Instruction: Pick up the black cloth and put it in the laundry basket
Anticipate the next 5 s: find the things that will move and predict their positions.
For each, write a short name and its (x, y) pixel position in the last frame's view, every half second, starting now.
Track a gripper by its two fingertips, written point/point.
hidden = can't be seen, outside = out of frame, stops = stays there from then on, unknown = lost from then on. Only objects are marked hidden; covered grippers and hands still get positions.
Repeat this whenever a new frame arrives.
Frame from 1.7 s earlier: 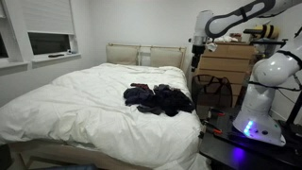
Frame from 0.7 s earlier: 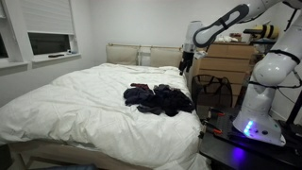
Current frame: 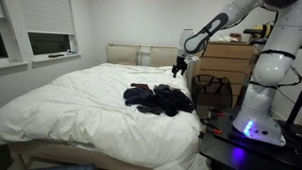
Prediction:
large black garment: (177, 101) (177, 101) (177, 101) (177, 101) (177, 101) (177, 100) (176, 99) (176, 98) (175, 91) (172, 81) (171, 78)
gripper: (181, 75)/(175, 77) (182, 80)/(174, 81) (183, 86)/(174, 88) (183, 93)/(174, 95) (184, 98)/(175, 99) (182, 99)/(177, 99) (180, 98)/(179, 99) (176, 86)/(175, 86) (176, 72)/(175, 72) (175, 60)/(174, 60) (174, 50)/(173, 50)

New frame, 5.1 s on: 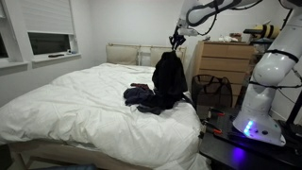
large black garment: (170, 77) (176, 91) (180, 103) stops
gripper: (175, 49)/(172, 49) (178, 48)/(170, 48) (179, 58)/(170, 59) (177, 67)/(168, 69) (173, 77)/(164, 80) (169, 83)/(161, 86) (167, 88)/(159, 90) (165, 90)/(158, 93) (164, 91)/(161, 92) (165, 90)/(164, 90) (165, 78)/(165, 79)

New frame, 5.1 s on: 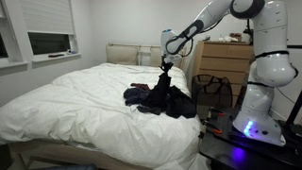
small black cloth: (160, 90) (166, 82) (175, 73) (185, 66) (196, 63) (206, 60) (213, 58) (217, 58) (216, 60) hidden hidden
gripper: (166, 74)/(166, 75) (172, 63)/(171, 63) (180, 53)/(179, 53) (191, 44)/(190, 44) (201, 40)/(200, 40) (211, 39)/(210, 39) (219, 37)/(218, 37) (223, 38)/(222, 38) (221, 41)/(221, 41) (220, 41)/(217, 41) (218, 40)/(209, 38)

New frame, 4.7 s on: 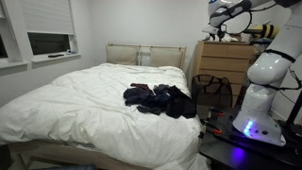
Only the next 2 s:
gripper: (220, 41)/(215, 40) (216, 40)/(207, 38) (208, 43)/(198, 43) (202, 48)/(192, 48) (203, 50)/(193, 51)

